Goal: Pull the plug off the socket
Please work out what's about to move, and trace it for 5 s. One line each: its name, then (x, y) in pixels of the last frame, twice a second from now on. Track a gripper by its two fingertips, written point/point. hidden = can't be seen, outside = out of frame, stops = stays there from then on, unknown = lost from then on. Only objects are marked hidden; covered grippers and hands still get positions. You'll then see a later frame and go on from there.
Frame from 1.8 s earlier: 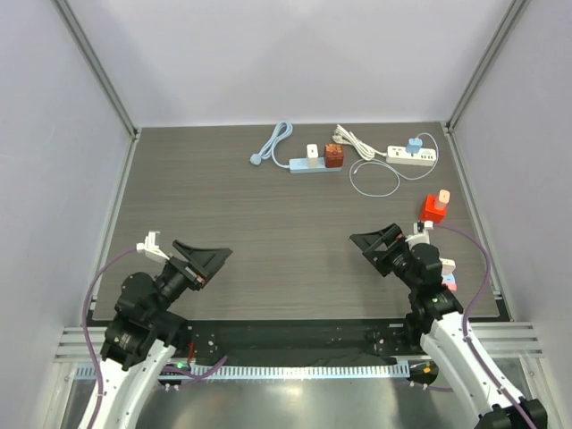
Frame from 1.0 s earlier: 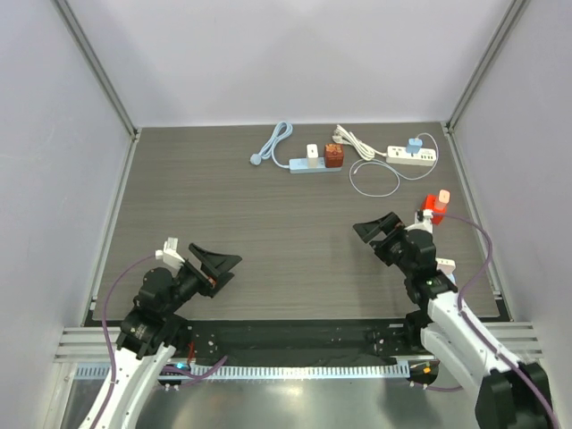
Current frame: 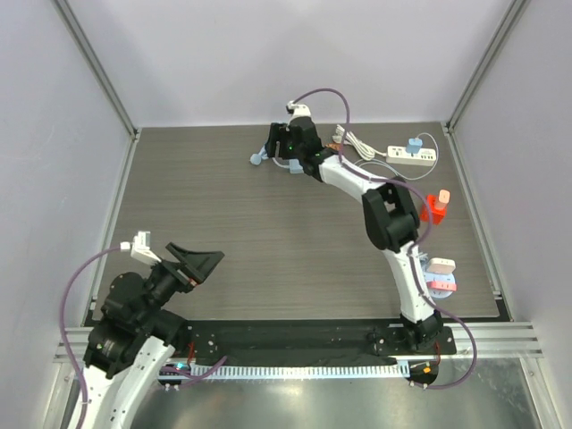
light blue power strip: (315, 165) (315, 165) (315, 167) (294, 194) (273, 235) (273, 240) stops
white charger plug: hidden (312, 156) (312, 157) (292, 185) (272, 228) hidden (272, 235) stops
dark red cube adapter: (333, 156) (333, 156) (334, 156) (310, 174) (284, 209) (281, 213) stops
robot's left gripper: (208, 260)/(222, 251) (191, 262)/(211, 255) (190, 265)/(210, 257) (188, 269)/(208, 261) (197, 271)/(214, 260) (206, 259)/(227, 247) (217, 245)/(241, 234) (249, 230)/(276, 238) (258, 225)/(283, 235) (263, 231)/(281, 238) (265, 232)/(281, 238)
robot's right gripper: (267, 147)/(287, 146) (268, 157)/(283, 155) (271, 163)/(274, 163) (261, 201)/(264, 200) (244, 263)/(247, 261) (237, 280)/(256, 266) (287, 240)/(308, 236) (308, 245)/(328, 247) (299, 246)/(315, 250) (296, 242)/(311, 248) (290, 234)/(300, 242)

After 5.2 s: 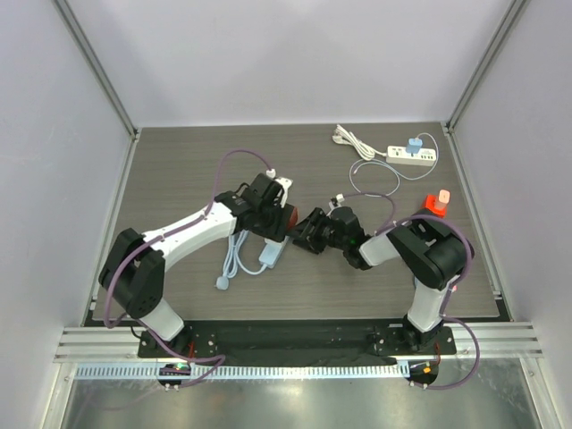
light blue power strip: (277, 244) (274, 241) (267, 236) (269, 236) (269, 234) (269, 234) (269, 234) (269, 234) (269, 234) (268, 233) (264, 234)
white charger plug: (275, 235) (272, 232) (264, 222) (264, 206) (277, 252) (316, 271) (327, 278) stops
dark red cube adapter: (286, 216) (280, 212) (270, 206) (268, 210) (270, 207) (270, 207) (270, 207) (270, 207) (270, 207) (270, 207) (265, 206)
robot's left gripper: (268, 231)/(284, 238) (266, 229)/(282, 234) (252, 223)/(268, 223) (251, 197)/(267, 197) (264, 254)/(278, 256) (312, 264)/(328, 267) (317, 269)/(340, 274) (268, 198)/(299, 203) (254, 201)/(283, 205) (263, 209)/(281, 212) (254, 211)/(273, 213)
robot's right gripper: (286, 232)/(294, 241) (279, 232)/(283, 236) (272, 222)/(276, 226) (272, 223)/(277, 227) (273, 221)/(291, 230) (337, 227)/(358, 238) (350, 242)/(373, 253) (344, 245)/(367, 255) (329, 246)/(351, 254) (300, 238)/(320, 245) (269, 239)/(287, 244)

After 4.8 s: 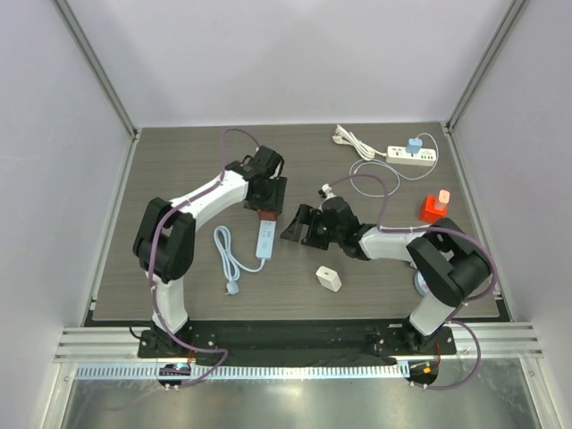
light blue power strip: (266, 235) (261, 233) (261, 235) (251, 235) (254, 226) (254, 219) stops
dark red cube adapter: (267, 207) (262, 203) (262, 204) (252, 206) (247, 197) (241, 204) (256, 240) (281, 267) (295, 273) stops
robot's left gripper: (260, 209)/(278, 212) (249, 206)/(268, 207) (249, 210)/(268, 211) (242, 211)/(261, 212) (230, 202)/(250, 201) (229, 202)/(248, 201) (244, 253)/(260, 253) (282, 275)/(297, 277) (286, 276)/(306, 277) (282, 247)/(308, 252) (303, 249)/(325, 253)
robot's right gripper: (282, 235)/(301, 241) (261, 236)/(274, 240) (259, 230)/(269, 233) (252, 229)/(257, 231) (256, 228)/(261, 232) (246, 214)/(253, 216) (265, 209)/(285, 215) (314, 211)/(337, 220) (338, 226)/(364, 237) (362, 227)/(389, 240) (416, 193)/(442, 213)

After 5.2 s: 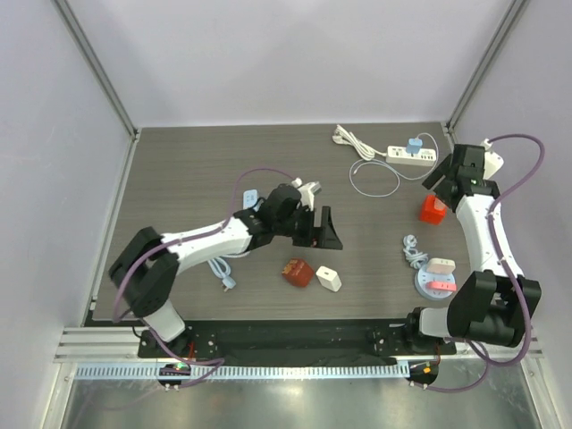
bright red cube socket: (433, 209) (433, 209) (433, 209) (431, 208) (427, 207) (418, 207) (403, 212) (400, 211) (398, 207) stops
small pink charger plug: (442, 199) (442, 199) (442, 199) (440, 199) (437, 199) (430, 201) (416, 207) (413, 207) (412, 204) stops
robot's left gripper: (322, 244)/(342, 246) (382, 198)/(398, 199) (390, 204)/(403, 205) (398, 203)/(411, 205) (397, 203)/(410, 206) (394, 203)/(409, 206) (388, 206)/(404, 207) (389, 206)/(404, 205) (392, 206)/(405, 204) (391, 206)/(402, 204) (390, 206)/(400, 204)
robot's right gripper: (433, 187)/(458, 207) (435, 185)/(455, 200) (434, 188)/(451, 200) (436, 190)/(451, 200) (437, 196)/(445, 201) (427, 197)/(435, 203) (413, 202)/(421, 208) (411, 202)/(418, 208) (410, 199)/(417, 205) stops

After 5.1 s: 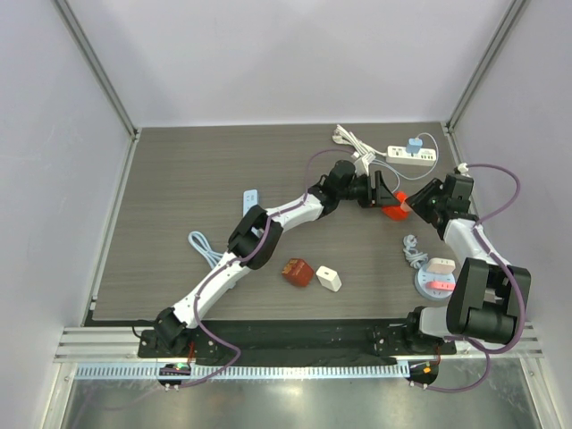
bright red cube socket: (395, 206) (400, 207) (405, 210) (407, 211) (406, 213) (398, 209) (395, 207) (396, 205) (394, 203) (387, 193) (389, 194)
small pink charger plug: (409, 205) (414, 208) (417, 211) (418, 212) (417, 213) (410, 210) (409, 207) (408, 206) (415, 209) (418, 208) (410, 210)
robot's left gripper: (390, 206)/(400, 204) (390, 204)/(403, 205) (391, 206)/(404, 207) (394, 206)/(406, 208) (394, 206)/(401, 208) (376, 200)/(388, 200) (388, 208)/(399, 208) (390, 209)/(398, 209) (385, 205)/(396, 203) (380, 199)/(392, 196) (379, 199)/(391, 199)
robot's right gripper: (407, 200)/(414, 206) (411, 203)/(418, 209) (414, 207)/(420, 214) (416, 210)/(423, 216) (414, 209)/(421, 216) (409, 206)/(415, 212) (406, 204)/(413, 210) (406, 203)/(412, 209) (413, 205)/(420, 211) (428, 196)/(436, 202) (407, 209)/(415, 214)

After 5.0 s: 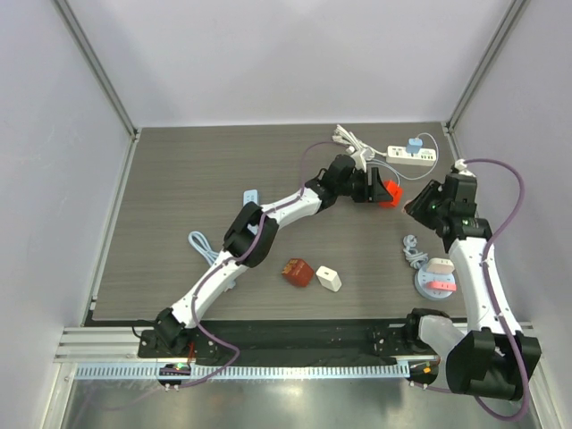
small pink charger plug: (411, 208) (385, 231) (351, 246) (333, 248) stops
round blue socket with plugs: (435, 282) (435, 282) (435, 282) (435, 282) (435, 282) (435, 282) (437, 282) (416, 261) (393, 248) stops
robot's left gripper: (379, 199)/(391, 199) (360, 203)/(379, 207) (320, 187)/(337, 192) (309, 187)/(326, 192) (306, 190)/(323, 196) (306, 187)/(322, 193) (304, 186)/(320, 191) (304, 186)/(320, 191) (305, 185)/(320, 191) (311, 188)/(328, 194) (362, 218)/(379, 234)
robot's right gripper: (409, 207)/(417, 212) (379, 231)/(388, 235) (348, 248)/(357, 251) (326, 248)/(334, 251) (327, 246)/(347, 253) (407, 227)/(426, 243) (413, 248)/(429, 262) (399, 243)/(404, 247) (354, 234)/(372, 243) (369, 211)/(396, 227) (408, 229)/(429, 250)

